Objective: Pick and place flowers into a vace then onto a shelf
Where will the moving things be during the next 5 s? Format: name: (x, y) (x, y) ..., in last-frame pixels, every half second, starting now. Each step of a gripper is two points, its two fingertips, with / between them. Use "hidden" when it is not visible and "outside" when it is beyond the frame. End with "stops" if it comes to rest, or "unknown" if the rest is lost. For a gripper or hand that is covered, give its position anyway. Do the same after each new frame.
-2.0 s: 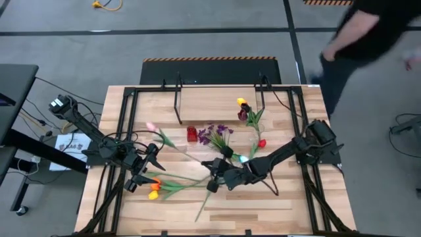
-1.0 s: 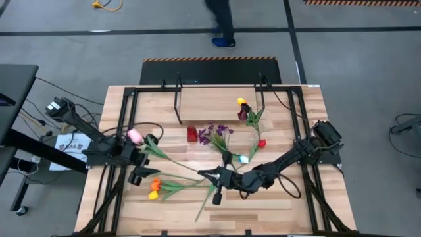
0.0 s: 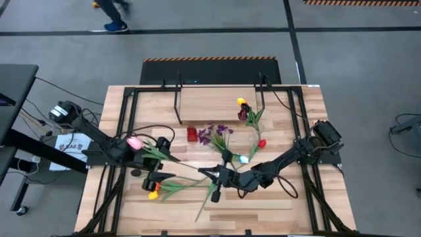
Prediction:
pink tulip: (160, 155) (159, 157) (158, 160) (160, 163) (176, 170) (190, 175) (196, 176) (197, 178) (200, 182) (220, 186) (259, 180)
robot's left gripper: (180, 161)/(176, 175) (173, 159)/(170, 172) (174, 163)/(173, 167) (174, 165)/(174, 165) (187, 176)/(187, 176) (204, 180)/(204, 180) (208, 184)/(208, 184) (208, 183)/(208, 183) (208, 178)/(206, 186) (204, 181)/(202, 190) (189, 173)/(186, 183)
robot's right gripper: (199, 169)/(199, 169) (200, 168)/(200, 168) (200, 168)/(200, 168) (200, 174)/(202, 168) (199, 194)/(203, 179) (197, 189)/(200, 175) (195, 184)/(198, 171) (196, 177)/(196, 177) (199, 178)/(199, 178) (219, 187)/(219, 187) (256, 186)/(256, 186)

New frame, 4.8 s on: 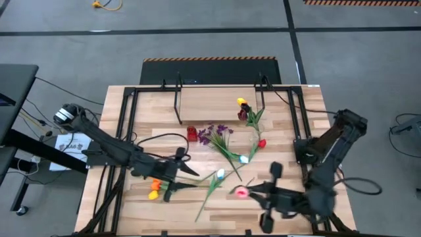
pink tulip: (242, 190) (284, 164) (293, 126) (281, 116) (275, 111) (273, 111) (271, 116) (268, 123) (267, 126) (265, 127) (261, 129)
robot's left gripper: (198, 176)/(195, 185) (176, 169)/(172, 178) (172, 173)/(167, 182) stops
robot's right gripper: (241, 189)/(241, 189) (276, 164)/(276, 164) (287, 126)/(287, 126) (276, 110)/(276, 110) (273, 108)/(273, 108) (270, 109)/(271, 108) (270, 110)/(275, 107) (267, 121)/(276, 114) (267, 121)/(277, 114) (267, 128)/(276, 119) (267, 133)/(274, 125)

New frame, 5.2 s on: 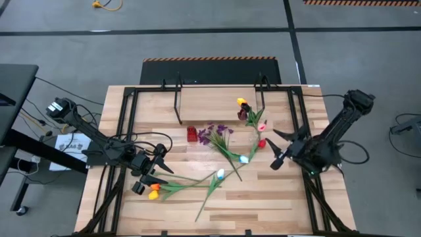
robot's right gripper: (266, 138)/(273, 131) (263, 180)/(262, 171) (248, 184)/(246, 178) (238, 191)/(238, 185) (237, 191)/(236, 185) (231, 182)/(231, 177) (230, 179)/(230, 174) (230, 177)/(230, 171) stops

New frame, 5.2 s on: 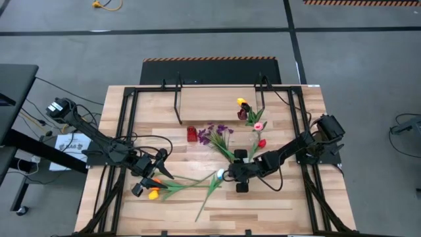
red tulip: (249, 158) (252, 166) (256, 172) (258, 176) (257, 176) (257, 177) (253, 177) (246, 178) (240, 179) (230, 182) (216, 187)
robot's left gripper: (173, 179)/(168, 188) (173, 180)/(168, 188) (173, 180)/(168, 188) (175, 178)/(170, 186) (187, 178)/(184, 186) (200, 182)/(198, 191) (200, 183)/(197, 191) (200, 182)/(197, 190) (204, 178)/(201, 186) (204, 174)/(199, 181) (211, 188)/(205, 194)
robot's right gripper: (231, 176)/(230, 171) (230, 175)/(230, 173) (230, 176)/(230, 176) (233, 180)/(233, 180) (225, 179)/(225, 179) (220, 181)/(220, 181) (232, 185)/(232, 185) (224, 190)/(224, 189) (224, 207)/(224, 207) (215, 219)/(215, 219) (209, 228)/(209, 228)

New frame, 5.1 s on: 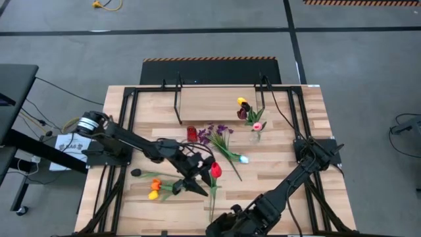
red tulip: (214, 188) (215, 189) (215, 187) (214, 187) (213, 188) (213, 188) (212, 186) (210, 180) (204, 173) (188, 173) (180, 180)
robot's left gripper: (215, 190)/(208, 196) (217, 193)/(209, 198) (218, 191)/(211, 197) (214, 195)/(208, 199) (214, 191)/(213, 192) (213, 192)/(213, 192) (212, 192)/(212, 192) (209, 186)/(209, 186) (205, 162)/(205, 162) (186, 168)/(186, 168) (181, 179)/(181, 179)
robot's right gripper: (209, 229)/(209, 229) (211, 230)/(211, 231) (209, 227)/(209, 227) (210, 230)/(210, 230) (210, 230)/(209, 231) (209, 231)/(209, 231) (210, 230)/(207, 232) (212, 222)/(209, 223) (224, 220)/(220, 219) (242, 203)/(239, 199) (271, 196)/(269, 192)

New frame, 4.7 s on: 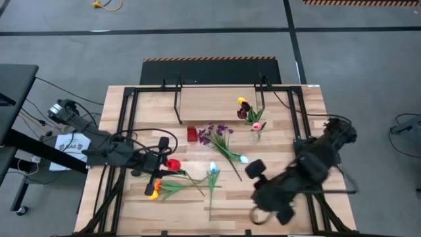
red tulip: (182, 173) (180, 182) (180, 186) (182, 188) (186, 188) (190, 189) (192, 188) (193, 188) (193, 188) (196, 185) (199, 186)
robot's left gripper: (184, 172)/(184, 172) (180, 181)/(180, 181) (179, 185)/(179, 185) (181, 190)/(181, 190) (181, 191)/(181, 191) (192, 190)/(192, 190) (192, 190)/(192, 190) (193, 188)/(193, 188) (193, 187)/(193, 187) (198, 183)/(198, 183) (198, 186)/(198, 186)
robot's right gripper: (255, 202)/(253, 198) (279, 179)/(279, 175) (266, 168)/(267, 165) (228, 210)/(227, 209) (225, 191)/(225, 191) (204, 195)/(204, 193) (200, 194)/(200, 191) (200, 190)/(199, 187) (200, 192)/(198, 182) stops

